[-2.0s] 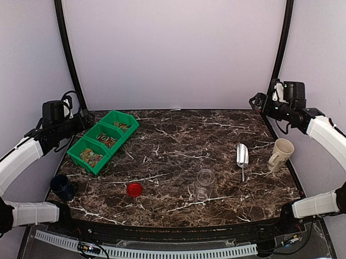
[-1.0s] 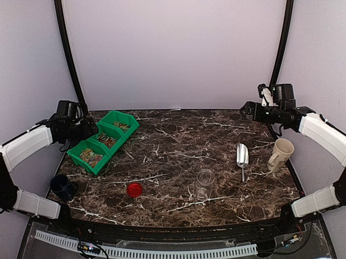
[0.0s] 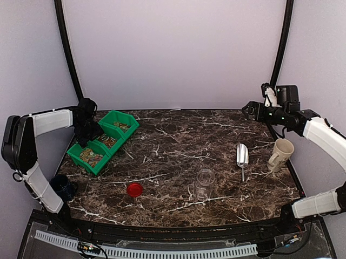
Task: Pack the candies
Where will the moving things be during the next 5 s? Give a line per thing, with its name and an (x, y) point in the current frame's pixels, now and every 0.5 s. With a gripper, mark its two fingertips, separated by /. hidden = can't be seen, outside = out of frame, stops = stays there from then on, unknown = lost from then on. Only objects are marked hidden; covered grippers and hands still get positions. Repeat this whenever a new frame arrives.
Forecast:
green three-compartment candy bin: (103, 142) (105, 141) (117, 139) (135, 135) (141, 132) (146, 131) (150, 130) stops
robot's left gripper: (87, 145)/(100, 136) (95, 145)/(104, 140) (105, 142)/(112, 139) (120, 138)/(127, 136) (128, 135)/(135, 132) (137, 133)/(145, 129) (137, 132)/(149, 126) (130, 125)/(143, 119) (128, 128)/(142, 123) stops
robot's right gripper: (242, 110)/(260, 113) (242, 109)/(259, 113) (242, 110)/(259, 113) (240, 113)/(258, 116) (234, 132)/(253, 133) (235, 147)/(254, 149) (233, 153)/(253, 155) (232, 158)/(251, 160) (231, 159)/(249, 160) (231, 158)/(246, 159) (232, 158)/(245, 159)

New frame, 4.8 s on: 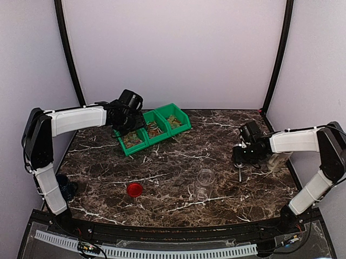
metal scoop: (239, 159) (235, 154) (226, 143) (208, 131) (196, 132) (190, 135) (188, 134) (187, 134) (187, 133) (186, 131) (186, 129)
robot's left gripper: (129, 129)/(143, 123) (133, 129)/(147, 123) (149, 124)/(162, 120) (166, 124)/(176, 122) (172, 122)/(181, 120) (177, 122)/(183, 120) (180, 126)/(184, 125) (182, 131)/(183, 131) (182, 132)/(183, 132) (179, 130)/(180, 130) (179, 128)/(180, 127)
robot's right gripper: (233, 158)/(245, 159) (229, 157)/(242, 156) (219, 142)/(232, 140) (201, 135)/(212, 128) (192, 141)/(201, 130) (186, 143)/(194, 131) (184, 142)/(192, 129) (183, 142)/(190, 128) (183, 142)/(193, 124) (192, 141)/(207, 119) (196, 138)/(207, 121)

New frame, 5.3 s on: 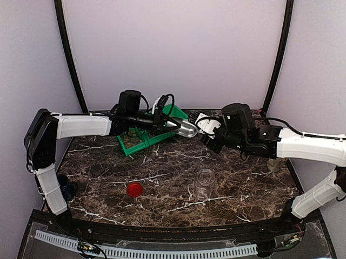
metal scoop: (186, 128) (186, 128) (186, 129) (187, 124) (190, 124) (192, 124) (193, 124) (192, 125) stops
robot's left gripper: (180, 128)/(180, 127) (180, 128)/(180, 127) (179, 128)/(180, 128) (177, 128)/(180, 124) (166, 125)/(173, 119) (140, 109)/(157, 109) (122, 102)/(139, 102) (119, 118)/(134, 117) (125, 121)/(136, 120) (131, 132)/(139, 130) (135, 133)/(140, 132)
robot's right gripper: (197, 136)/(203, 125) (197, 135)/(200, 130) (197, 135)/(198, 133) (199, 131)/(200, 129) (202, 130)/(204, 128) (203, 131)/(205, 129) stops

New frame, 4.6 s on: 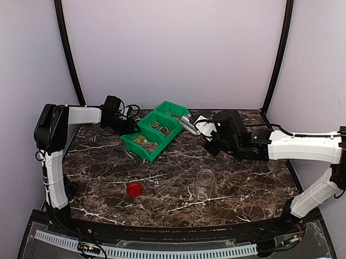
green three-compartment candy bin: (156, 131) (157, 131) (157, 131) (157, 131) (158, 130) (159, 129) (164, 126) (167, 128) (170, 131) (172, 134) (175, 135)
metal scoop: (192, 126) (191, 127) (189, 128) (188, 129) (187, 129) (183, 129) (179, 132) (181, 135) (183, 139) (185, 142) (182, 146)
robot's left gripper: (134, 133)/(140, 131) (134, 133)/(139, 132) (135, 133)/(139, 133) (135, 134)/(139, 133) (136, 135)/(139, 135) (139, 135)/(140, 135) (146, 137)/(147, 136) (151, 139)/(153, 138) stops
robot's right gripper: (204, 134)/(205, 132) (203, 132)/(205, 131) (200, 133)/(201, 131) (199, 135)/(200, 133) (199, 136)/(200, 134) (195, 134)/(196, 132) (188, 136)/(189, 133) (187, 138)/(188, 136) (190, 144)/(191, 142) (197, 142)/(198, 140) (193, 150)/(194, 148)

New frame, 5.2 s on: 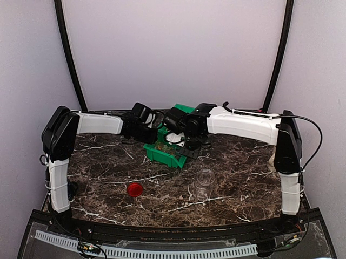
green three-compartment candy bin: (176, 136) (178, 137) (179, 138) (178, 140) (177, 142) (175, 141) (173, 140) (169, 138) (165, 137) (164, 135) (163, 134)
metal scoop: (181, 148) (179, 149) (178, 150) (174, 151) (168, 151) (167, 152) (165, 153) (166, 149) (166, 144) (175, 138) (183, 124)
robot's left gripper: (155, 139)/(157, 140) (159, 139)/(160, 140) (158, 138)/(160, 139) (158, 140)/(160, 141) (158, 143)/(160, 143) (155, 144)/(157, 144) (151, 141)/(153, 142) (145, 139)/(147, 139) (144, 139)/(146, 139) stops
robot's right gripper: (192, 151)/(193, 149) (191, 153)/(191, 151) (194, 152)/(195, 150) (187, 155)/(188, 153) (182, 155)/(183, 154) (176, 158)/(177, 156) (174, 158)/(175, 157) (175, 157)/(176, 155) (177, 151)/(178, 150) (184, 147)/(185, 146) (191, 135)/(193, 133)

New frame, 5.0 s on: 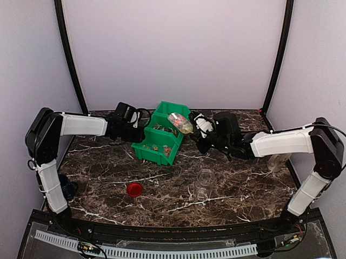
metal scoop: (183, 125) (190, 118) (194, 122) (206, 120) (224, 117) (228, 117) stops
clear plastic jar: (204, 185) (204, 185) (204, 185) (204, 185) (204, 185) (204, 185) (204, 185) (204, 185) (204, 185) (204, 181) (209, 174)
robot's left gripper: (143, 137)/(145, 137) (146, 140)/(147, 140) (147, 137)/(151, 137) (146, 126)/(157, 127) (172, 136)/(183, 142) (193, 147)/(200, 154) (198, 162)/(204, 170) (200, 165)/(206, 173) (200, 168)/(204, 174) (204, 166)/(205, 167) (206, 155)/(207, 156)
robot's right gripper: (191, 136)/(192, 135) (196, 128)/(198, 127) (200, 132)/(201, 131) (213, 130)/(215, 129) (230, 127)/(232, 127) (234, 128)/(236, 127) (235, 128)/(237, 127) stops

